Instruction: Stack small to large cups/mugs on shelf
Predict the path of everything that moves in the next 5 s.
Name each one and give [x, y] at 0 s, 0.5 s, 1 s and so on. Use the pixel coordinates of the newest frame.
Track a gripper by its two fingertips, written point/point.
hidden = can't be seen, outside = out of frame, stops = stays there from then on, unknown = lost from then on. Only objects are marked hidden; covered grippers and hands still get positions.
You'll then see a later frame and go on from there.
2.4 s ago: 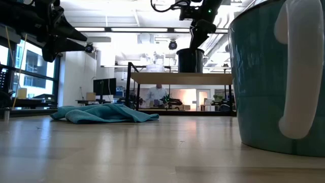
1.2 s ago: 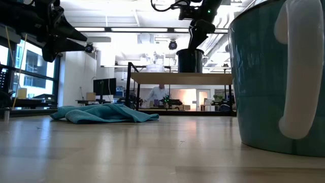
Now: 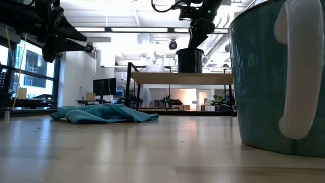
robot's right gripper: [187, 58]/[187, 57] [188, 58]/[188, 58] [188, 58]/[187, 58] [186, 57]/[186, 57] [184, 56]/[184, 56] [184, 56]/[184, 56] [185, 57]/[185, 57] [184, 56]/[184, 57] [184, 56]/[184, 56] [183, 54]/[184, 54] [181, 32]/[182, 33]

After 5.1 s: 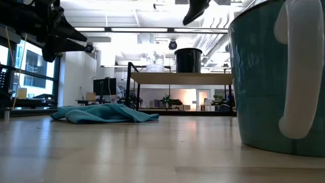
robot's right gripper: [183, 28]/[183, 30] [202, 25]/[201, 28] [209, 24]/[208, 27] [224, 2]/[222, 7] outside outside outside outside outside outside outside

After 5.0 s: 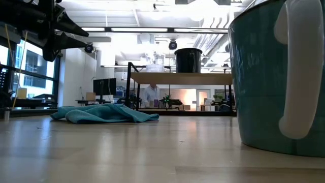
robot's right gripper: outside outside outside outside outside outside outside/[298, 10] [288, 21]/[286, 35] [284, 24]/[284, 39] [286, 37]/[285, 51] [272, 41]/[271, 54]

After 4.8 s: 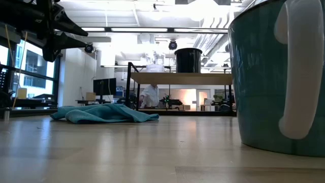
teal mug with white handle: [285, 77] [285, 77] [285, 77] [285, 77] [285, 77] [285, 77] [287, 76] [294, 70] [299, 68] [296, 54] [292, 40]
robot's right gripper: [273, 42]/[273, 54] [270, 40]/[268, 52] [273, 49]/[270, 61] [269, 53]/[265, 64] [273, 61]/[269, 71] [270, 65]/[266, 75] [270, 71]/[266, 79] [270, 75]/[270, 76] [275, 71]/[275, 72] [285, 61]/[285, 61] [282, 43]/[282, 43]

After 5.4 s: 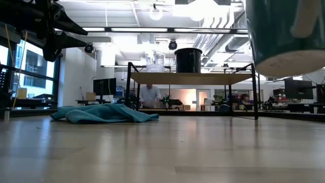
teal mug with white handle: [289, 28] [275, 27] [260, 26] [246, 25] [241, 34] [236, 43] [232, 49] [230, 51] [223, 50] [215, 47] [216, 48]
robot's right gripper: [272, 35]/[272, 35] [267, 31]/[267, 31] [254, 19]/[254, 19] [241, 29]/[241, 29] [230, 33]/[230, 33] [226, 42]/[226, 42] [227, 46]/[227, 46] [224, 46]/[224, 46] [222, 50]/[222, 50] [213, 46]/[213, 46] [214, 48]/[214, 48]

